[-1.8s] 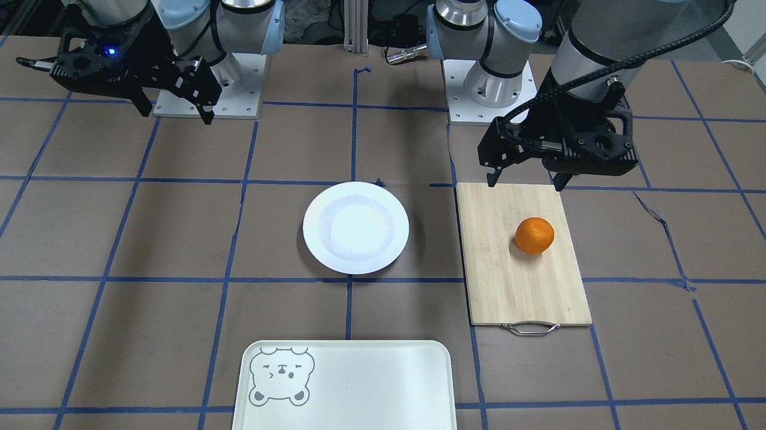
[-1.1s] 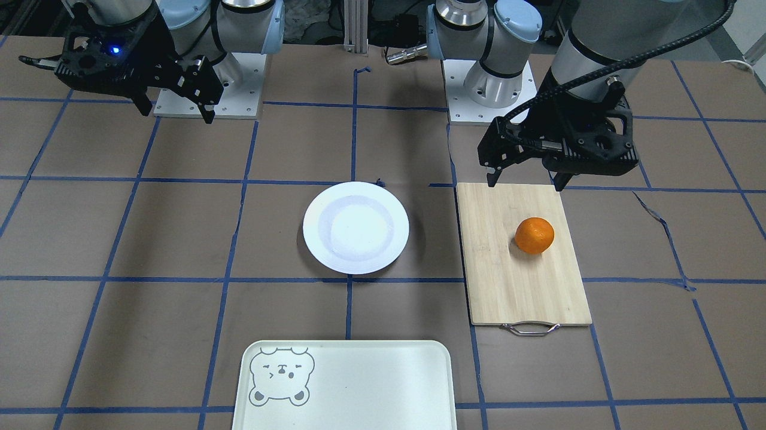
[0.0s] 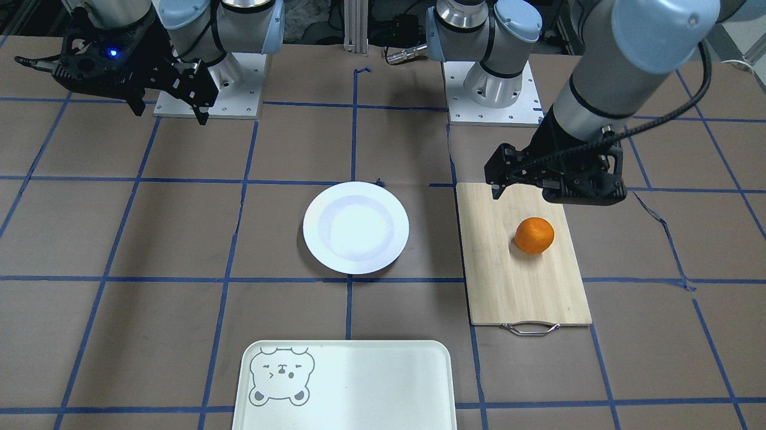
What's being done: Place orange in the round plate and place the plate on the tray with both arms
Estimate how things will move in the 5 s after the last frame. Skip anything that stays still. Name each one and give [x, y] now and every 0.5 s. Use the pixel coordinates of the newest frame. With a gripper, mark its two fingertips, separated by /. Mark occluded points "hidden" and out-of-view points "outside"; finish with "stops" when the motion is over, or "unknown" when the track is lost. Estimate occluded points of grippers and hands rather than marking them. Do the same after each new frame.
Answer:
orange: [535, 235] [535, 235] [535, 235] [532, 249] [527, 266] [479, 260] [388, 232] [366, 223] [359, 218] [354, 215] [354, 214]
robot's left gripper: [553, 197]/[498, 194] [566, 225]/[520, 225] [558, 228]/[517, 226] [550, 235]/[519, 232] [555, 253]/[522, 252] [495, 267]/[460, 270] [398, 229]/[364, 229] [380, 212]/[348, 211] [376, 210]/[340, 209] [415, 207]/[368, 208] [485, 172]/[431, 171]
robot's right gripper: [203, 122]/[145, 114] [203, 122]/[144, 114] [203, 122]/[144, 113] [203, 122]/[145, 113] [201, 122]/[143, 113] [198, 125]/[140, 116] [197, 126]/[138, 117] [197, 125]/[139, 116] [197, 125]/[139, 116] [191, 134]/[134, 124] [174, 153]/[119, 143]

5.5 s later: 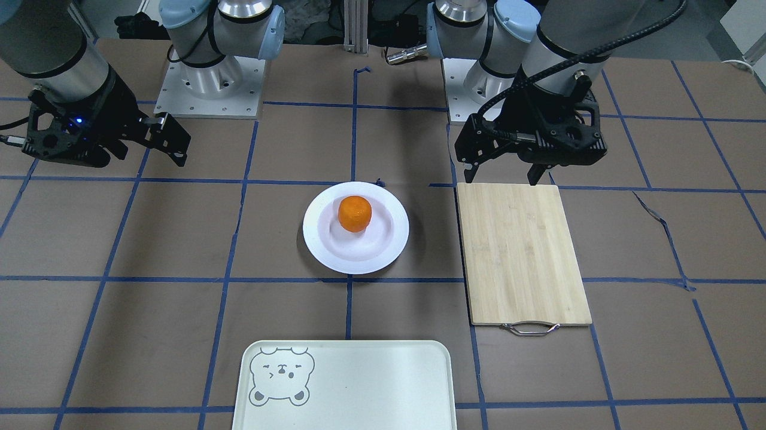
orange: [354, 214] [354, 214] [354, 214] [354, 214] [354, 214] [354, 214] [354, 214] [358, 213] [365, 215] [385, 241] [383, 283]
round white plate: [356, 227] [356, 227] [356, 227] [356, 227] [356, 227] [356, 227] [356, 227] [360, 227] [365, 228] [365, 234] [362, 276]
robot's left gripper: [527, 181]/[470, 178] [533, 179]/[475, 176] [535, 178]/[477, 176] [536, 176]/[478, 174] [542, 174]/[484, 174] stops
robot's right gripper: [186, 164]/[132, 158] [231, 201]/[185, 204] [271, 229]/[235, 239] [296, 240]/[267, 251] [311, 234]/[286, 244] [327, 233]/[301, 242] [337, 230]/[313, 240] [337, 231]/[322, 237] [334, 233]/[331, 234] [334, 239]/[331, 241] [335, 257]/[332, 259]

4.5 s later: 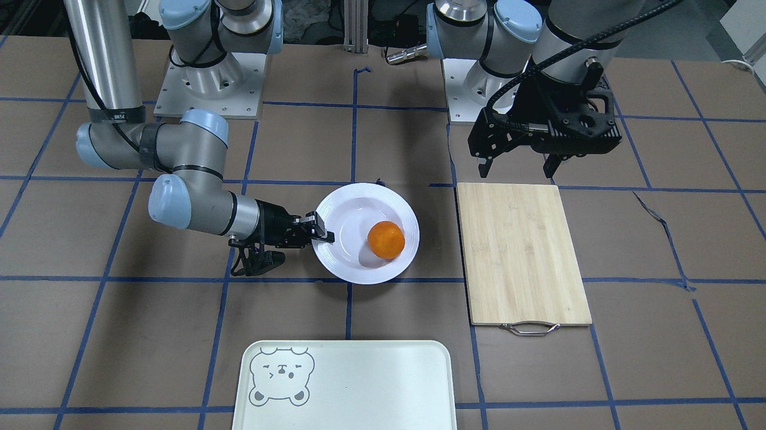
orange: [385, 240] [383, 282] [380, 324] [377, 367] [369, 395] [368, 402] stops
round white plate: [365, 233] [362, 275] [358, 318] [355, 361] [352, 392] [351, 400] stops
robot's right gripper: [334, 239]/[331, 240] [335, 257]/[332, 259] [327, 286]/[324, 287] [316, 357]/[313, 358] [314, 401]/[311, 401] [314, 407]/[309, 407] [304, 407]/[277, 404] [263, 356]/[220, 349] [230, 242]/[181, 235] [221, 174]/[169, 167] [226, 153]/[171, 145]

